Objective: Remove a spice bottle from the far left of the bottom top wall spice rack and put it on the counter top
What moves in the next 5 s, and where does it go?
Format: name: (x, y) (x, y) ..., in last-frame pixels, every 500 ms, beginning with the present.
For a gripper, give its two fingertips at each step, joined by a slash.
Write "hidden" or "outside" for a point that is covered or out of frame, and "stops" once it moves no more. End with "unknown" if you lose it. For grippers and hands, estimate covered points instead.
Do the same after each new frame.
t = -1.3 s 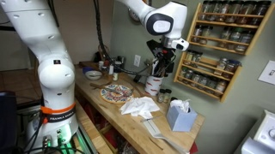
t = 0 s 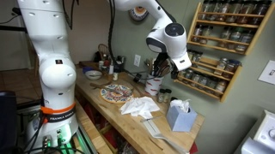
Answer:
gripper: (176, 78)/(181, 67) (176, 76)/(182, 65) (178, 77)/(185, 66) (181, 79)/(187, 68) (183, 80)/(189, 69) (183, 81)/(190, 70) (184, 80)/(190, 70) (183, 81)/(189, 70) (183, 81)/(189, 70) (182, 82)/(188, 71) (179, 86)/(185, 76)

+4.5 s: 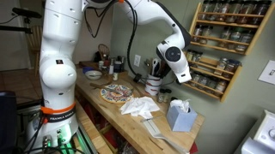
gripper: (182, 82)/(188, 71) (179, 86)/(185, 76) (182, 82)/(186, 71) (185, 78)/(184, 66) (189, 74)/(182, 65) (188, 74)/(181, 65) (188, 76)/(178, 68) (190, 76)/(179, 69) (193, 77)/(182, 70) (195, 77)/(184, 71) (194, 78)/(184, 72)

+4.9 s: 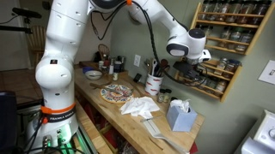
glass spice bottle with dark lid: (188, 77) (188, 77) (188, 76) (188, 74) (186, 73) (184, 72) (183, 71) (176, 72) (169, 77) (164, 83) (162, 86)
gripper: (195, 78)/(184, 72) (192, 77)/(186, 74) (192, 76)/(186, 73) (193, 73)/(187, 70) (193, 72)/(187, 68) (193, 70)/(187, 67) (189, 68)/(183, 65) (181, 72)/(175, 68) (172, 76)/(167, 73) (169, 80)/(164, 77) (168, 81)/(164, 78)

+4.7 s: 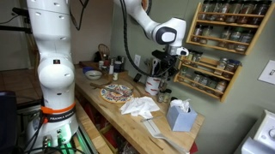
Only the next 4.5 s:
glass spice bottle with dark lid: (163, 84) (162, 87) (161, 92) (160, 96) (160, 99) (160, 100) stops
gripper: (169, 81)/(164, 77) (168, 82)/(164, 79) (167, 90)/(163, 87) (165, 93)/(160, 90) (164, 96)/(161, 93) (164, 99)/(161, 95) (165, 99)/(160, 94) (160, 95)/(152, 88) (152, 81)/(144, 75) (149, 66)/(140, 62)

